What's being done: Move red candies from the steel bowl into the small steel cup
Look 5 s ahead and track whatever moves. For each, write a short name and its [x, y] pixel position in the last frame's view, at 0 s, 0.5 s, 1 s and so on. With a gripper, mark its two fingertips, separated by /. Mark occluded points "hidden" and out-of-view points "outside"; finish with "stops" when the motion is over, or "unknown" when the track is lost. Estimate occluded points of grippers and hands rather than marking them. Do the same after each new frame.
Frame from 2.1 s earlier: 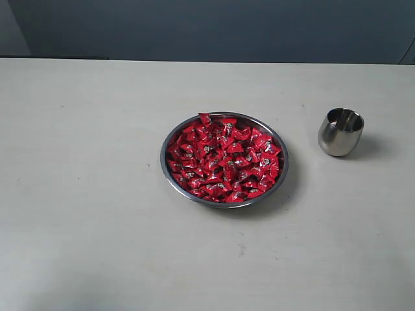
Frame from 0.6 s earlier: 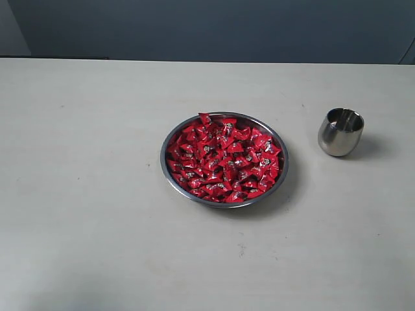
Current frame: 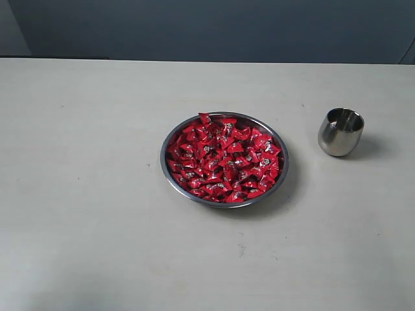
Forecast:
robot's right gripper: outside outside [296, 97]/[296, 97] [243, 143]/[243, 142] [212, 175]/[226, 167] [213, 169]/[230, 160] [217, 180]/[234, 171] [223, 178]/[232, 173] [222, 156]/[231, 151] [226, 177]/[234, 172] [227, 178]/[236, 173]

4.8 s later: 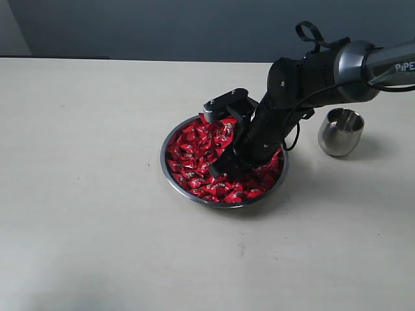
red wrapped candy: hidden hidden hidden [234, 176] [235, 175] [234, 168] [295, 117] [350, 100] [358, 110] hidden hidden
robot's right gripper: [227, 178]/[235, 173] [227, 178]/[236, 173] [227, 178]/[236, 172] [221, 176]/[237, 167] [225, 173]/[233, 169] [224, 168]/[232, 163] [266, 120]/[276, 116] [342, 106]/[353, 104] [346, 103]/[357, 102] [344, 111]/[355, 109] [339, 111]/[359, 109]

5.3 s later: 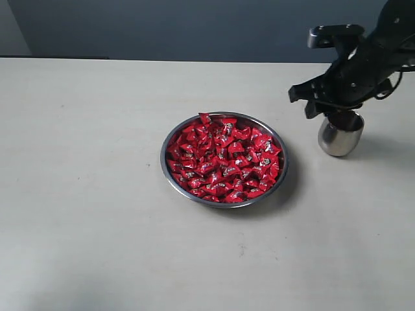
red wrapped candy: [241, 134] [241, 134] [241, 136] hidden hidden hidden hidden [310, 90] [359, 92] [346, 123] hidden
robot's right gripper: [301, 116]/[320, 114] [235, 126]/[252, 122] [228, 142]/[244, 139] [226, 147]/[242, 145] [227, 153]/[241, 151] [234, 152]/[234, 152] [242, 139]/[242, 139] [318, 80]/[319, 79] [358, 105]/[358, 105] [347, 107]/[355, 107] [312, 107]/[322, 107]

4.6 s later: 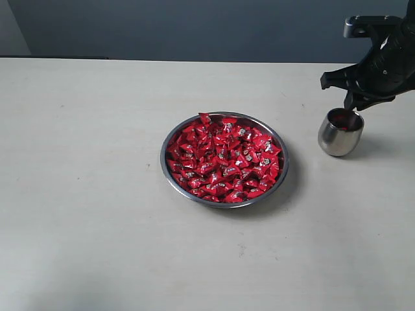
robot's right gripper: [345, 107]/[357, 107] [284, 107]/[294, 107] [236, 101]/[249, 97] [227, 127]/[238, 123] [239, 133]/[244, 131] [241, 132]/[242, 132] [245, 123]/[245, 123] [233, 138]/[245, 132] [236, 146]/[248, 139] [242, 144]/[248, 140] [241, 133]/[248, 129]

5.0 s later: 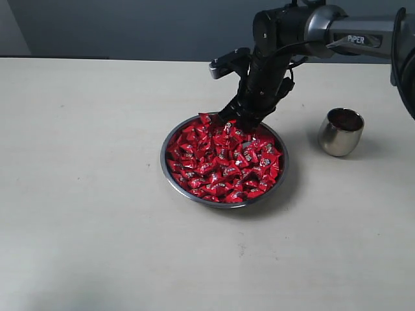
red wrapped candy: [253, 130] [253, 121] [330, 95] [354, 100] [348, 115] hidden hidden hidden hidden hidden hidden
red wrapped candy: [221, 141] [221, 141] [221, 141] [221, 141] [221, 141] [221, 141] [221, 141] [221, 141] [221, 141] hidden [227, 133]
robot's right gripper: [241, 133]/[248, 129] [240, 121]/[247, 118] [310, 82]/[319, 80] [338, 106]/[347, 105] [336, 110]/[345, 110] [332, 114]/[347, 113] [245, 109]/[259, 108] [215, 128]/[227, 124] [214, 137]/[229, 132] [215, 148]/[230, 143] [220, 146]/[227, 144]

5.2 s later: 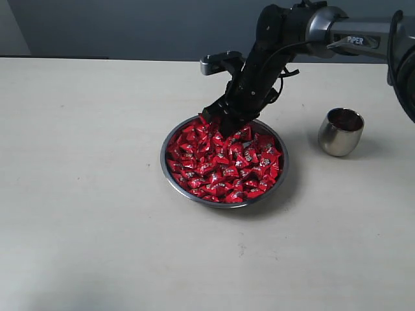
red wrapped candy: [227, 133] [230, 126] [304, 88] [351, 79] [354, 101] [352, 109] [349, 119] [347, 126] stops
robot's right gripper: [219, 138]/[226, 135] [226, 131]/[233, 128] [272, 85]/[280, 82] [349, 76]/[358, 76] [342, 101]/[351, 101] [339, 104]/[355, 104] [318, 99]/[336, 101] [219, 124]/[236, 118] [196, 155]/[213, 148] [205, 158]/[221, 150] [207, 165]/[223, 157]

